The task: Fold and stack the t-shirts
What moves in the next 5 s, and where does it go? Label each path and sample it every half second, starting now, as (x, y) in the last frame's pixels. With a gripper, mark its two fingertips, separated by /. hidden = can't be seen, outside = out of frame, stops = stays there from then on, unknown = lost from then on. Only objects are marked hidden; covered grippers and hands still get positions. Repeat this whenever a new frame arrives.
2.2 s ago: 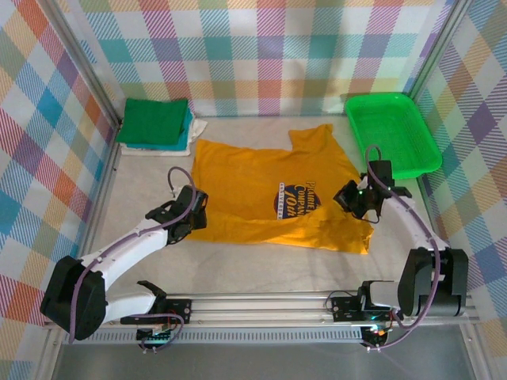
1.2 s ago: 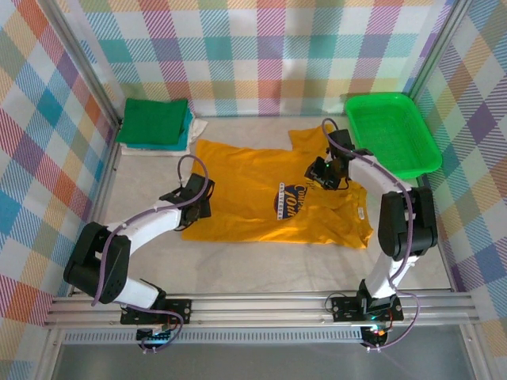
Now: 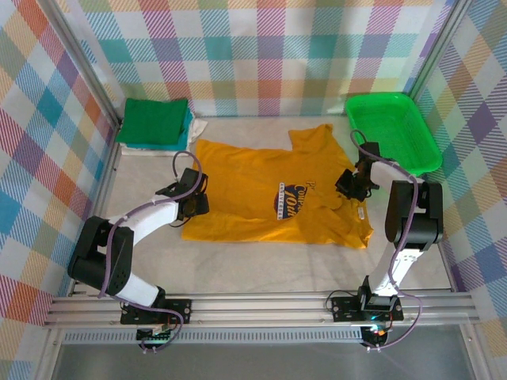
robot's left gripper: (187, 207)/(201, 204) (187, 207)/(201, 204) (186, 206)/(201, 204) (187, 206)/(201, 204) (203, 200)/(219, 200) (205, 205)/(221, 205) (201, 204)/(218, 204) (194, 203)/(214, 203) (192, 204)/(207, 203) (195, 208)/(195, 208) (184, 212)/(184, 212)
robot's right gripper: (340, 193)/(340, 193) (341, 181)/(341, 181) (341, 170)/(348, 174) (309, 174)/(319, 176) (308, 191)/(315, 192) (309, 190)/(309, 190) (306, 178)/(307, 178) (304, 176)/(315, 177) (333, 202)/(342, 207) (336, 209)/(342, 213) (338, 209)/(343, 213)

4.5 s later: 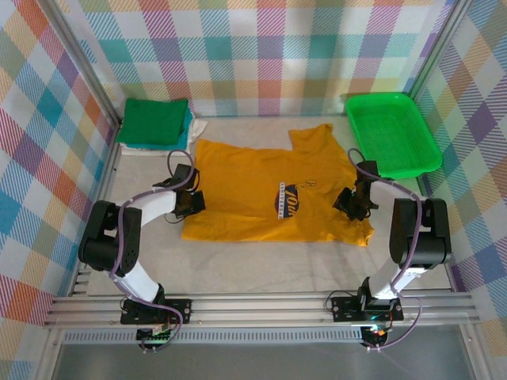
orange printed t-shirt: (279, 192) (278, 192) (278, 191) (278, 191) (278, 191) (278, 191) (279, 190) (279, 190) (279, 190) (279, 196) (277, 206)
robot's left gripper: (195, 208)/(195, 208) (183, 212)/(184, 211) (186, 199)/(186, 199) (184, 200)/(192, 199) (190, 196)/(201, 194) (192, 221)/(202, 218) (191, 209)/(202, 206) (190, 210)/(202, 208) (191, 225)/(202, 221) (191, 231)/(200, 226) (184, 241)/(195, 235)
robot's right gripper: (337, 209)/(342, 213) (338, 209)/(343, 213) (340, 210)/(345, 214) (322, 189)/(332, 192) (310, 198)/(319, 201) (320, 202)/(320, 202) (324, 188)/(324, 188) (321, 197)/(330, 200) (338, 220)/(338, 220) (337, 226)/(338, 226) (340, 230)/(341, 231)

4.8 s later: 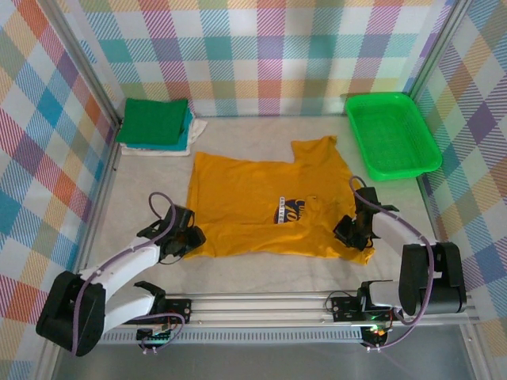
robot's left gripper: (190, 244)/(200, 239) (184, 184)/(199, 177) (194, 165)/(209, 161) (197, 167)/(214, 162) (200, 166)/(213, 162) (201, 164)/(203, 164) (193, 155)/(194, 155) (190, 166)/(191, 166) (182, 175)/(193, 173) (182, 147)/(200, 145) (182, 167)/(201, 163)
robot's right gripper: (339, 240)/(339, 240) (324, 168)/(331, 172) (305, 130)/(314, 133) (305, 145)/(315, 151) (302, 145)/(307, 150) (305, 145)/(305, 145) (312, 134)/(312, 134) (311, 148)/(311, 148) (318, 159)/(318, 159) stops

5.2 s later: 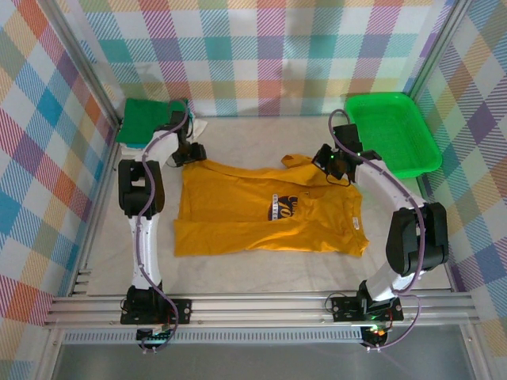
robot's left gripper: (188, 163)/(202, 160) (195, 159)/(197, 158) (188, 158)/(189, 158) (182, 189)/(192, 189) (182, 189)/(194, 188) (181, 195)/(196, 193) (181, 193)/(197, 191) (182, 190)/(196, 188) (180, 181)/(195, 179) (188, 188)/(191, 187) (183, 167)/(184, 167)
robot's right gripper: (318, 161)/(318, 162) (319, 158)/(319, 159) (324, 160)/(325, 160) (319, 201)/(325, 205) (285, 157)/(295, 158) (283, 176)/(293, 174) (290, 181)/(290, 180) (305, 150)/(306, 150) (322, 151)/(322, 151) (331, 142)/(331, 142) (345, 134)/(345, 135)

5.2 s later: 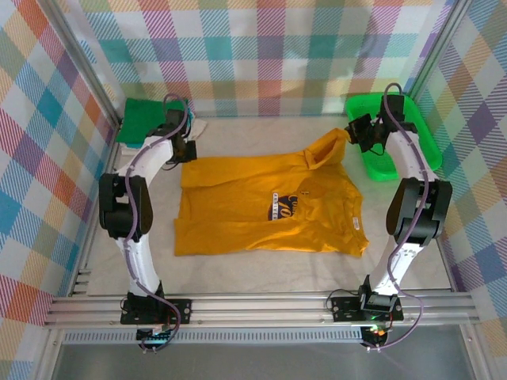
orange printed t-shirt: (272, 201) (271, 205) (271, 210) (271, 214) (271, 217) (271, 217) (264, 214) (256, 211) stops
robot's left gripper: (184, 157)/(184, 157) (182, 166)/(182, 166) (180, 174)/(180, 174) (175, 177)/(177, 177) (168, 186)/(179, 185) (182, 189)/(197, 187) (189, 205)/(199, 201) (196, 246)/(206, 241) (183, 256)/(194, 251) (185, 255)/(197, 250) (186, 253)/(198, 249)
robot's right gripper: (345, 132)/(345, 133) (346, 141)/(346, 141) (346, 165)/(346, 165) (349, 175)/(350, 175) (353, 195)/(356, 202) (325, 193)/(330, 197) (317, 210)/(321, 212) (287, 170)/(292, 172) (290, 160)/(297, 166) (282, 169)/(286, 173) (278, 174)/(283, 181)

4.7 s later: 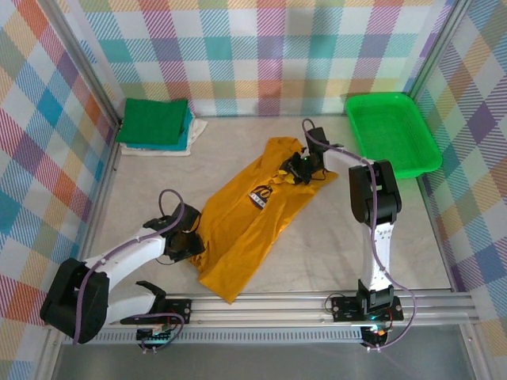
orange printed t-shirt: (255, 213) (255, 213) (255, 213) (255, 213) (255, 213) (254, 213) (253, 209) (252, 205) (256, 202) (260, 199) (264, 196)
robot's left gripper: (186, 254)/(198, 249) (186, 253)/(199, 248) (186, 252)/(199, 248) (186, 252)/(199, 248) (185, 252)/(198, 247) (184, 251)/(191, 248) (181, 254)/(186, 252) (187, 251)/(190, 250) (208, 241)/(211, 240) (216, 251)/(219, 250) (227, 258)/(230, 257)
robot's right gripper: (280, 173)/(284, 178) (275, 173)/(282, 180) (274, 178)/(274, 178) (278, 175)/(279, 175) (288, 194)/(288, 194) (296, 200)/(296, 200) (295, 166)/(295, 166) (290, 160)/(290, 161) (281, 139)/(284, 141) (297, 147)/(302, 151) (289, 211)/(293, 214)

